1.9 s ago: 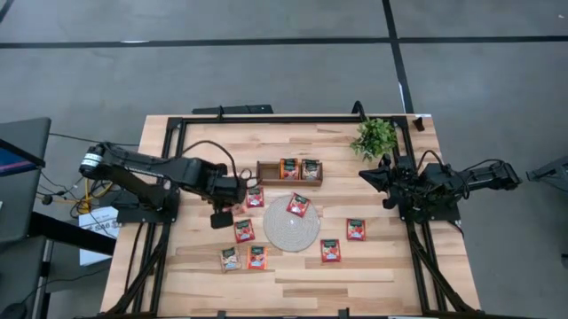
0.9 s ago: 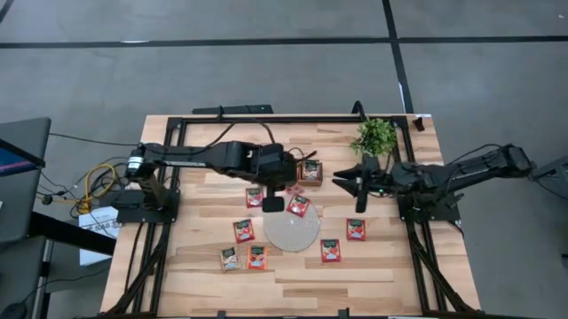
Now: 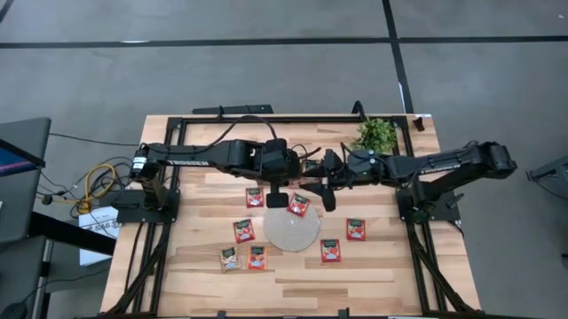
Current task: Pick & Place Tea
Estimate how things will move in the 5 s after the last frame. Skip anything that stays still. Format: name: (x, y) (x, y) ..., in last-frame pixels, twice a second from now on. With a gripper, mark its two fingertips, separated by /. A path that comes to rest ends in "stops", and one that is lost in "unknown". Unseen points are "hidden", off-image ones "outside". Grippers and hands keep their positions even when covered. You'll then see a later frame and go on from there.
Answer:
orange tea packet: (296, 182) (296, 181) (296, 181) (299, 180) (300, 180) (299, 179) (298, 178) (297, 175) (293, 167) (290, 166) (288, 167)
robot's left gripper: (291, 176)/(291, 176) (292, 176)/(292, 176) (293, 176)/(293, 176) (296, 175)/(296, 175) (296, 174)/(296, 174) (296, 171)/(296, 171) (296, 167)/(296, 167) (296, 162)/(296, 170) (261, 152)/(264, 162) (241, 158)/(246, 166) (239, 167)/(243, 174)
robot's right gripper: (300, 185)/(301, 175) (299, 182)/(300, 172) (299, 179)/(301, 169) (300, 176)/(301, 172) (300, 174)/(300, 174) (300, 172)/(300, 172) (300, 172)/(300, 172) (300, 169)/(300, 169) (300, 157)/(300, 157) (290, 162)/(290, 162) (290, 162)/(290, 162)

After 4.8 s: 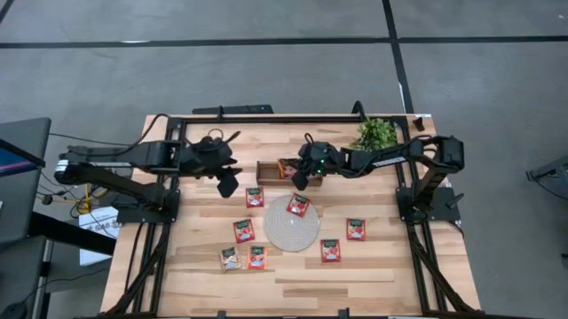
robot's left gripper: (238, 162)/(242, 170) (241, 169)/(245, 176) (241, 169)/(244, 176) (241, 169)/(244, 176) (241, 168)/(244, 176) (246, 180)/(249, 188) (249, 198)/(251, 206) (252, 213)/(252, 222) (260, 236)/(260, 244) (264, 243)/(265, 252) (257, 242)/(259, 250)
robot's right gripper: (289, 164)/(289, 164) (290, 161)/(290, 161) (290, 162)/(290, 162) (292, 162)/(294, 158) (310, 190)/(310, 185) (325, 201)/(325, 197) (345, 185)/(346, 181) (352, 187)/(351, 183) (353, 190)/(352, 187) (355, 199)/(354, 196) (356, 203)/(355, 199)

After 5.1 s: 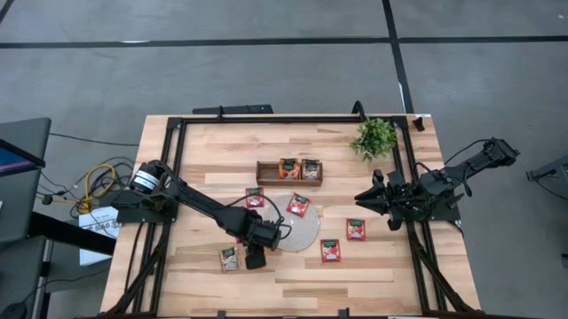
orange tea packet: (257, 258) (257, 257) hidden hidden (308, 197) (310, 190) (311, 184) (310, 184) (311, 182) (312, 180) (301, 177)
robot's left gripper: (257, 242)/(259, 250) (256, 243)/(257, 250) (260, 248)/(260, 248) (263, 240)/(263, 240) (293, 203)/(293, 203) (305, 182)/(305, 182) (305, 179)/(305, 179) (305, 179)/(305, 179) (305, 177)/(305, 177) (303, 170)/(303, 174) (258, 155)/(260, 165)
robot's right gripper: (356, 203)/(355, 199) (356, 203)/(355, 199) (356, 202)/(355, 199) (356, 202)/(355, 199) (348, 200)/(347, 193) (328, 190)/(328, 178) (313, 187)/(312, 175) (309, 184)/(309, 174) (309, 175)/(309, 175) (310, 173)/(310, 173) (303, 169)/(303, 169)

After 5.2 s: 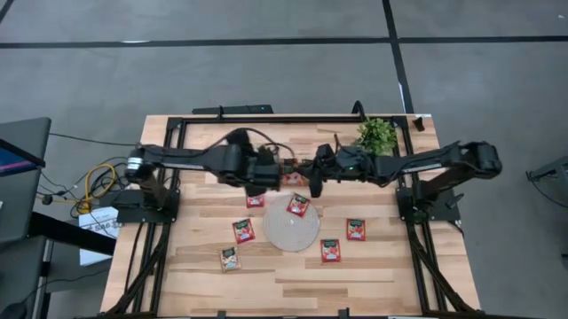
orange tea packet: (295, 176) (288, 167) (288, 165) (289, 165) stops
robot's left gripper: (250, 152)/(253, 162) (227, 165)/(231, 174) (220, 170)/(224, 178) (222, 171)/(225, 180) (222, 173)/(225, 182) (222, 173)/(225, 182) stops
robot's right gripper: (294, 168)/(294, 168) (288, 161)/(288, 161) (289, 158)/(289, 158) (290, 157)/(290, 157) (290, 159)/(290, 159) (290, 161)/(292, 159) (288, 157)/(289, 156) (290, 157)/(290, 157) (289, 164)/(289, 164) (286, 164)/(286, 164) (336, 188)/(336, 188)

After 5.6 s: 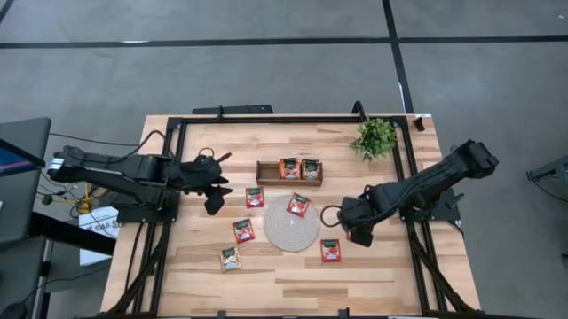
red tea packet: (356, 229) (356, 229) (356, 229) (356, 229) (355, 227) (354, 223) hidden (332, 203) (309, 202) (301, 200) (301, 201)
robot's left gripper: (230, 182)/(233, 190) (231, 186)/(234, 194) (231, 186)/(234, 194) (231, 186)/(235, 194) (231, 186)/(235, 194) (232, 186)/(235, 194) (232, 186)/(235, 194) (243, 186)/(245, 193) (272, 194)/(272, 203) (290, 195)/(290, 204) (294, 182)/(295, 190)
robot's right gripper: (360, 224)/(362, 216) (361, 227)/(363, 220) (357, 220)/(361, 213) (360, 224)/(364, 216) (361, 220)/(362, 217) (362, 216)/(362, 216) (357, 213)/(357, 213) (340, 204)/(340, 204) (319, 198)/(319, 198) (310, 198)/(310, 198) (311, 201)/(311, 201)

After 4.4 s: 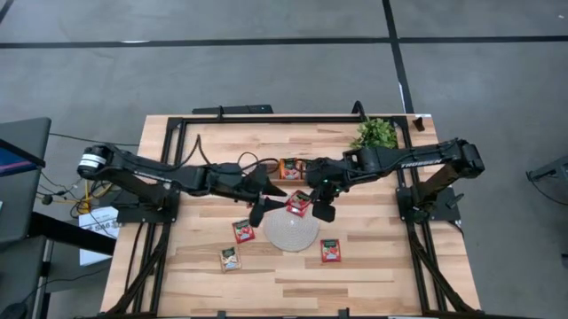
red tea packet: (301, 200) (301, 201) (301, 201) (300, 201) (299, 202) (295, 203) (295, 203) (289, 185) (282, 170) (275, 159) (266, 159)
robot's left gripper: (287, 195)/(287, 204) (294, 183)/(295, 192) (294, 187)/(295, 195) (297, 190)/(297, 198) (297, 190)/(297, 198) (297, 192)/(297, 196) (297, 193)/(297, 193) (292, 180)/(292, 180) (289, 160)/(289, 160) (277, 150)/(277, 150) (264, 152)/(264, 152)
robot's right gripper: (311, 198)/(311, 198) (311, 201)/(311, 201) (311, 200)/(311, 200) (309, 200)/(309, 200) (308, 200)/(308, 200) (307, 200)/(307, 200) (307, 199)/(307, 199) (323, 196)/(323, 192) (342, 183)/(342, 181) (360, 171)/(360, 170) (361, 168)/(361, 167)

